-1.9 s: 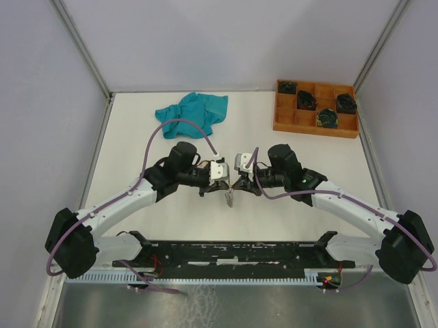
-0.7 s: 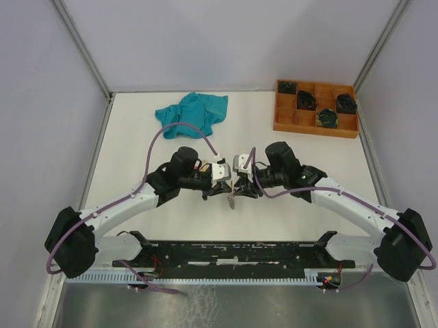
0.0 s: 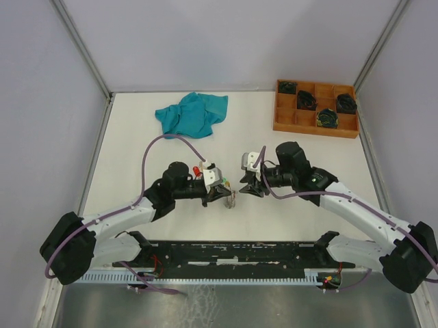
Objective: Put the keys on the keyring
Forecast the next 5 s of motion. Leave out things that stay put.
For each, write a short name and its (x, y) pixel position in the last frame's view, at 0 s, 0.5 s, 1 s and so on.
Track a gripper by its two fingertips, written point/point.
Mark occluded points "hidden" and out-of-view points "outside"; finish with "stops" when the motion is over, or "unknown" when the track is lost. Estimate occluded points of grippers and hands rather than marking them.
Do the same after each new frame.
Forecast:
robot's left gripper: (231, 193)/(231, 193) (232, 190)/(232, 190) (232, 190)/(232, 190) (233, 192)/(233, 192) (233, 191)/(233, 191) (234, 192)/(234, 192) (234, 193)/(234, 193) (233, 189)/(233, 189) (234, 186)/(234, 186) (232, 185)/(232, 185) (231, 183)/(231, 183)
robot's right gripper: (239, 191)/(240, 182) (238, 192)/(238, 188) (238, 190)/(238, 190) (237, 190)/(237, 190) (237, 190)/(237, 190) (238, 191)/(238, 191) (237, 191)/(237, 191) (238, 190)/(238, 190) (241, 188)/(241, 184) (239, 186)/(241, 176) (234, 187)/(235, 176)

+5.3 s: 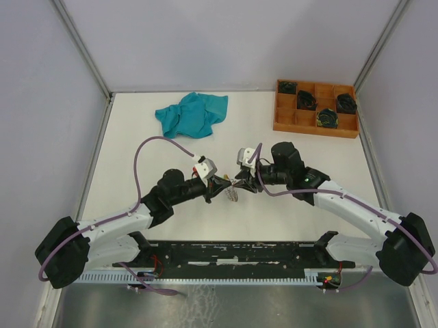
robot's left gripper: (231, 182)/(231, 182) (230, 183)/(230, 183) (230, 182)/(231, 183) (230, 183)/(232, 187) (234, 185)/(235, 186) (235, 190)/(235, 190) (232, 183)/(232, 183) (230, 179)/(230, 179) (231, 176)/(231, 176) (225, 173)/(227, 175) (227, 184)/(229, 187)
robot's right gripper: (234, 185)/(235, 178) (234, 181)/(234, 181) (236, 183)/(236, 183) (236, 183)/(236, 183) (236, 185)/(236, 185) (237, 188)/(237, 188) (237, 183)/(237, 183) (234, 183)/(234, 183) (231, 184)/(231, 184) (236, 184)/(236, 184) (236, 183)/(236, 183)

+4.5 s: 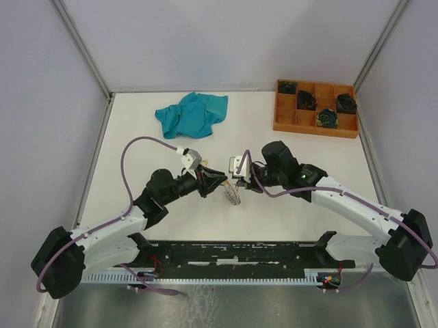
robot's left gripper: (225, 173)/(226, 176) (228, 184)/(230, 188) (231, 183)/(232, 186) (234, 187)/(234, 187) (231, 182)/(231, 182) (231, 179)/(231, 179) (231, 176)/(231, 176) (228, 175)/(228, 175) stops
robot's right gripper: (236, 184)/(236, 184) (236, 183)/(236, 183) (236, 185)/(236, 185) (236, 185)/(236, 185) (237, 182)/(237, 182) (236, 182)/(236, 182) (233, 182)/(233, 182) (241, 187)/(243, 176) (239, 185)/(243, 176) (233, 182)/(240, 177) (230, 180)/(234, 179)

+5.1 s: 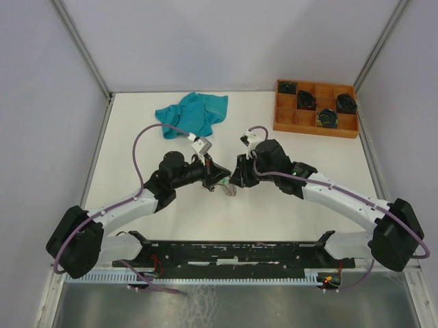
keyring with keys and yellow tag: (228, 187) (226, 186) (223, 185) (222, 182) (220, 183) (218, 182) (217, 182) (226, 183) (226, 185) stops
robot's left gripper: (230, 172)/(230, 172) (230, 172)/(230, 172) (220, 170)/(224, 173) (221, 181)/(224, 183) (223, 178)/(226, 179) (224, 180)/(226, 180) (225, 178)/(225, 178) (223, 179)/(223, 179) (222, 180)/(222, 180) (220, 175)/(220, 175) (218, 174)/(218, 174)

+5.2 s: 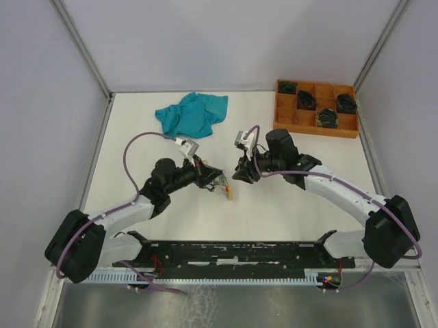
keyring with keys and yellow tag: (225, 187) (232, 183) (232, 185) (233, 188) (236, 192) (238, 194) (244, 195) (243, 198) (241, 197) (239, 202) (235, 195)
robot's left gripper: (222, 171)/(222, 171) (228, 168)/(228, 168) (229, 170)/(229, 170) (230, 172)/(230, 172) (229, 174)/(231, 177) (229, 177)/(231, 181) (236, 182)/(237, 187) (238, 184)/(239, 187) stops
robot's right gripper: (233, 176)/(235, 170) (235, 170)/(236, 166) (232, 170)/(233, 168) (232, 171)/(232, 171) (238, 176)/(238, 176) (244, 181)/(244, 181) (244, 185)/(244, 185) (242, 186)/(242, 186) (240, 186)/(240, 186) (239, 188)/(238, 186) (245, 185)/(246, 178)

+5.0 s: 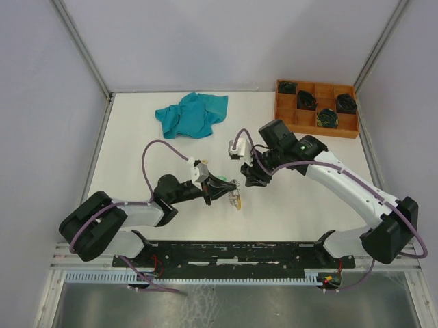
keyring with keys and yellow tag: (235, 195) (235, 196) (238, 197) (237, 197) (236, 198) (233, 200) (229, 202) stops
robot's left gripper: (236, 186)/(236, 186) (236, 185)/(236, 185) (236, 185)/(236, 185) (235, 184)/(236, 185) (235, 185)/(235, 185) (231, 183)/(231, 183) (226, 189)/(226, 189) stops
robot's right gripper: (245, 185)/(246, 178) (238, 185)/(238, 180) (236, 183)/(236, 183) (236, 185)/(236, 185) (236, 185)/(236, 185) (235, 184)/(235, 178) (230, 170)/(234, 164) (214, 186)/(216, 181) (210, 190)/(211, 185) (218, 186)/(218, 184) (241, 180)/(241, 180)

